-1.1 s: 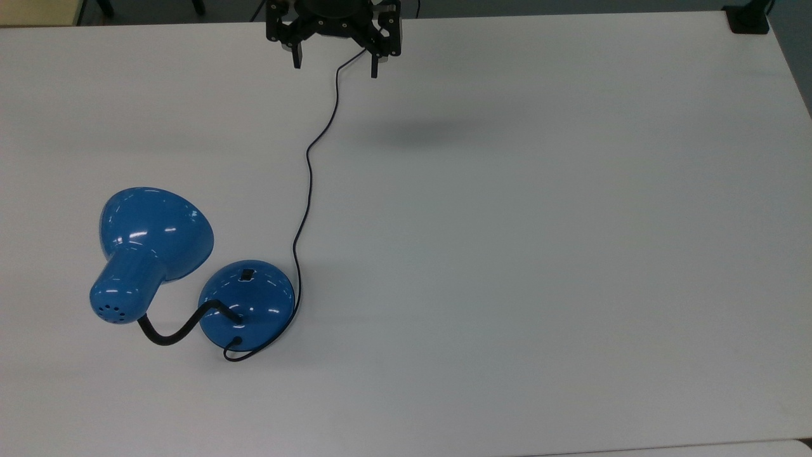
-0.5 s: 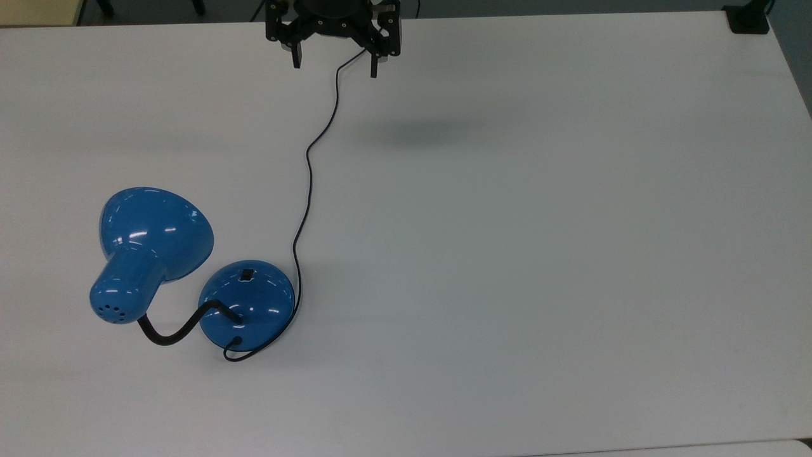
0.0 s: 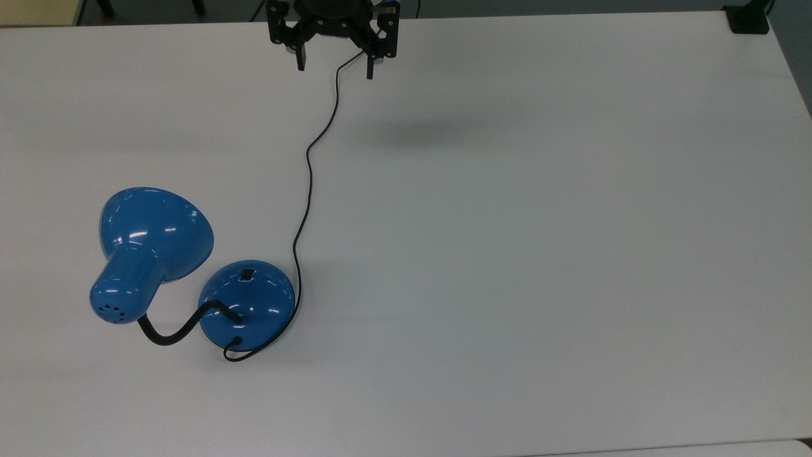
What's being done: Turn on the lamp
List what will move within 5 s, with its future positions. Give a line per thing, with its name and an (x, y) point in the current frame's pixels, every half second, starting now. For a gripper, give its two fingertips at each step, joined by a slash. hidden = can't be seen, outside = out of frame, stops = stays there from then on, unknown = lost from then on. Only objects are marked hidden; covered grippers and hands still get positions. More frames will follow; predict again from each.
gripper: (304, 64)/(369, 72) (336, 75)/(337, 75) (337, 76)/(337, 76) (324, 83)/(324, 83) (276, 146)/(276, 146) (235, 210)/(235, 210) (229, 240)/(230, 240) (231, 253)/(232, 253) (234, 267)/(235, 267) (248, 272)/(249, 272) (247, 274)/(248, 274)

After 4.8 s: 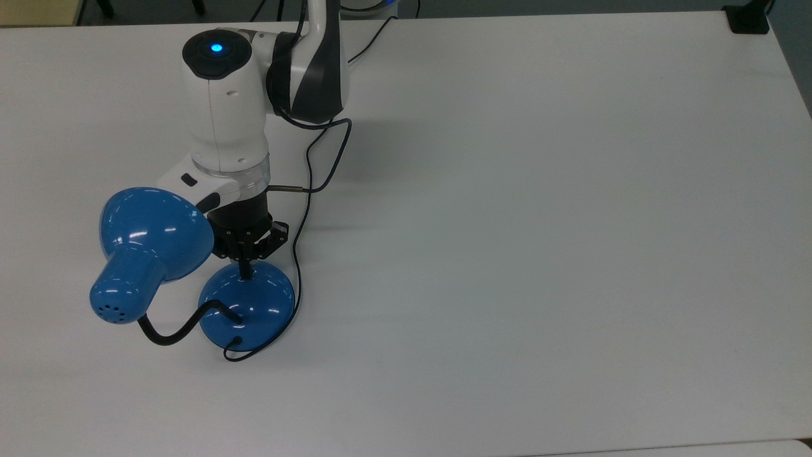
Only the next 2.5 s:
gripper: (246, 272)/(247, 272) (248, 278)/(249, 278) (245, 281)/(245, 281) (277, 240)/(277, 240) (320, 134)/(321, 134) (321, 71)/(345, 74)

